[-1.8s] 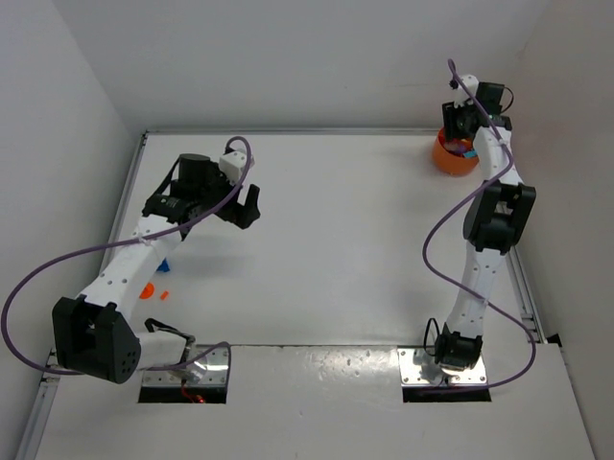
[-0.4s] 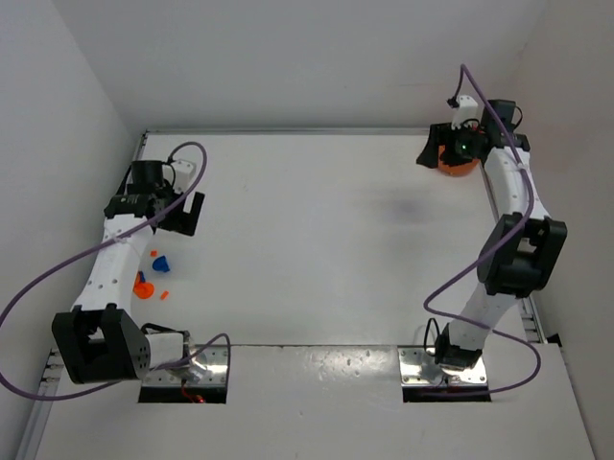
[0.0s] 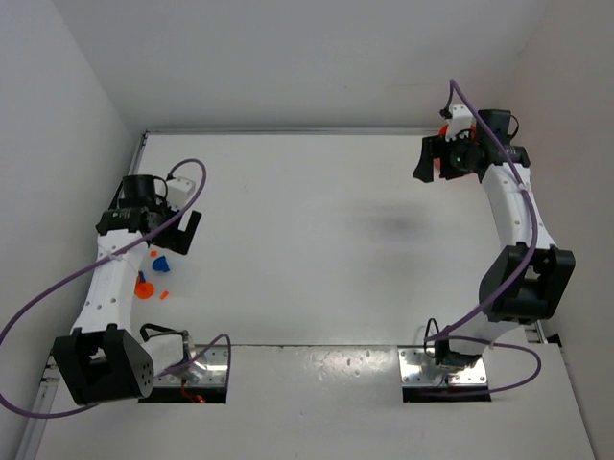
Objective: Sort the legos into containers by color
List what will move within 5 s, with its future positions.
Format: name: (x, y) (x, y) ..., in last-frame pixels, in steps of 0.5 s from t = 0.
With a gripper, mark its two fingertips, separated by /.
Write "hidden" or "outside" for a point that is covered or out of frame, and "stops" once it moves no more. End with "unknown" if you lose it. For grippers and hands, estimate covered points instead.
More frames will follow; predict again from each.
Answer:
robot's left gripper: (154, 232)/(187, 245) (157, 229)/(191, 238) (165, 228)/(198, 236) (170, 230)/(202, 236) (171, 231)/(203, 236) stops
robot's right gripper: (415, 174)/(441, 168) (422, 150)/(452, 149) (422, 137)/(450, 140) (413, 139)/(441, 140) (415, 136)/(445, 137) (417, 137)/(447, 139) (420, 144)/(450, 145) (430, 144)/(461, 145) (440, 147)/(471, 148) (442, 139)/(474, 139) (428, 137)/(458, 139)

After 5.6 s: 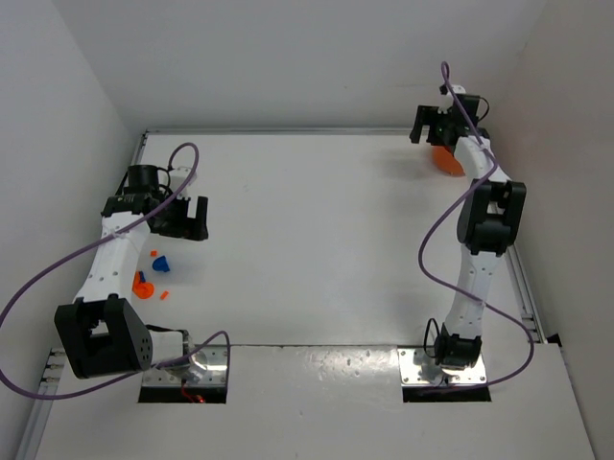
robot's right gripper: (412, 136)/(441, 138) (414, 135)/(444, 136) (416, 136)/(446, 136) (415, 138)/(445, 138) (414, 141)/(444, 141) (414, 146)/(444, 143) (421, 147)/(452, 142) (422, 143)/(452, 139) (418, 141)/(448, 137) (415, 143)/(445, 139) (414, 148)/(443, 144)

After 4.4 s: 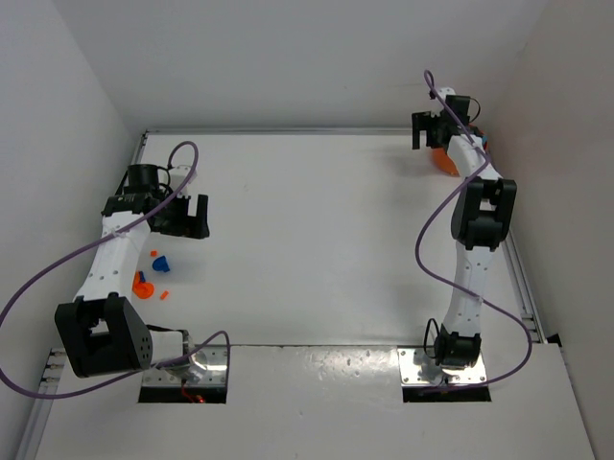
robot's right gripper: (416, 142)/(445, 139) (414, 148)/(443, 143) (416, 156)/(445, 148) (426, 164)/(455, 154) (444, 160)/(475, 151) (454, 133)/(488, 128) (436, 148)/(465, 148) (428, 151)/(456, 152) (424, 150)/(451, 152) (422, 149)/(448, 151) (418, 147)/(443, 149)

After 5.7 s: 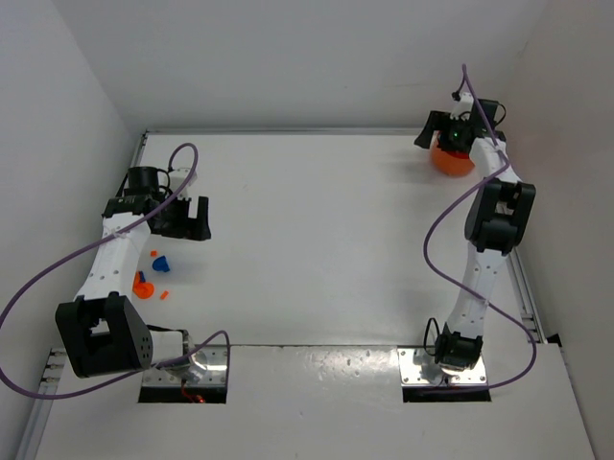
robot's right gripper: (415, 142)/(440, 145) (417, 135)/(444, 137) (418, 145)/(445, 145) (425, 142)/(454, 139) (424, 147)/(453, 143) (421, 149)/(450, 145) (416, 150)/(444, 147) (417, 147)/(445, 145) (415, 144)/(444, 142) (415, 153)/(443, 150) (416, 153)/(444, 150)

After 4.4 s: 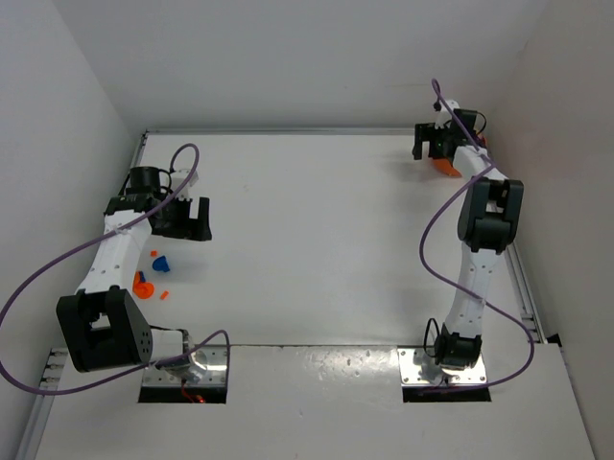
round orange lego: (131, 281) (131, 281) (131, 281) (131, 281) (131, 281) (131, 281) (131, 281) (132, 281) (135, 281) (139, 279) (152, 271)
robot's left gripper: (180, 233)/(210, 236) (180, 233)/(211, 236) (180, 233)/(211, 236) (173, 233)/(204, 236) (121, 244)/(155, 248) (127, 273)/(145, 275) (119, 284)/(140, 286) (121, 280)/(142, 281) (127, 279)/(144, 278) (131, 278)/(143, 278) (145, 270)/(155, 270)
robot's right gripper: (415, 152)/(443, 149) (415, 153)/(444, 150) (421, 138)/(450, 134) (437, 108)/(473, 96) (411, 197)/(437, 186) (394, 211)/(413, 206) (386, 215)/(405, 209) (384, 217)/(403, 211) stops

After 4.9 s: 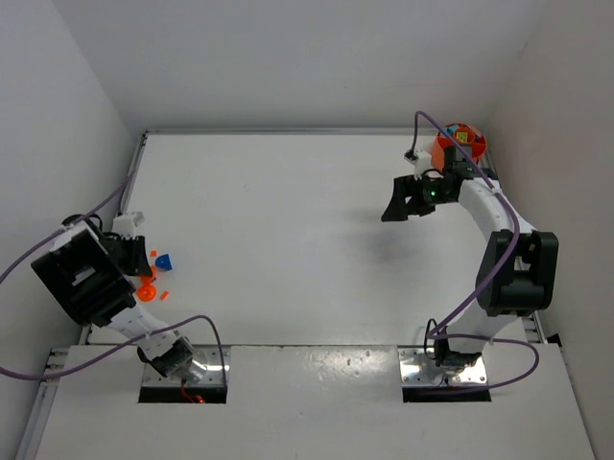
round orange lego: (148, 274) (187, 244) (259, 232) (279, 231) (284, 232) (323, 203) (439, 146) (454, 145) (470, 145) stops
large blue lego: (164, 262) (178, 259) stops
robot's left gripper: (143, 274)/(153, 274) (178, 243)/(187, 246) (253, 226)/(260, 233) (276, 229)/(283, 238) (279, 228)/(286, 238) (260, 213)/(280, 234) (235, 199)/(259, 216) stops
robot's right gripper: (382, 219)/(400, 213) (366, 207)/(380, 209) (317, 210)/(326, 219) (294, 213)/(300, 227) (281, 228)/(283, 234) (303, 218)/(303, 220) (442, 143)/(442, 145) (464, 138)/(465, 140) (473, 142)/(474, 144) stops

